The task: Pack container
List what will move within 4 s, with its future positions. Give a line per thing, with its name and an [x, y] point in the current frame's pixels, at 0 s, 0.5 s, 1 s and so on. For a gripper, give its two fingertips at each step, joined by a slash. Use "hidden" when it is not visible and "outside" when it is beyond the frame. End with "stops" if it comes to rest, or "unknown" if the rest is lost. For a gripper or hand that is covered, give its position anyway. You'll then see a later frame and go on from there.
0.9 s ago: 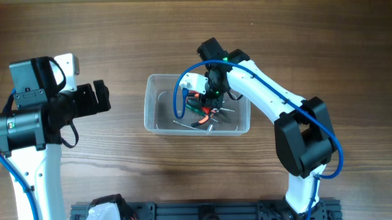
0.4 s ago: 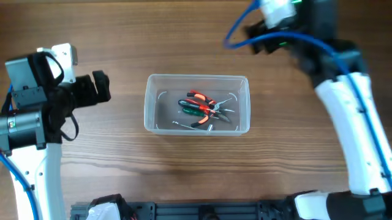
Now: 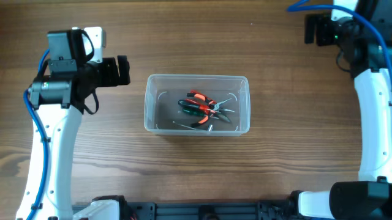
robot's left gripper: [94, 66]/[128, 65] [89, 107]/[125, 104] [79, 117]/[116, 109] [79, 117]/[115, 109] [79, 118]/[115, 109] [79, 118]/[115, 109] [87, 119]/[122, 113] [92, 114]/[126, 113] [112, 117]/[142, 119]
robot's right gripper: [307, 21]/[346, 15] [295, 106]/[334, 102] [286, 121]/[321, 115] [285, 139]/[326, 129] [270, 115]/[305, 107] [275, 114]/[309, 110] stops

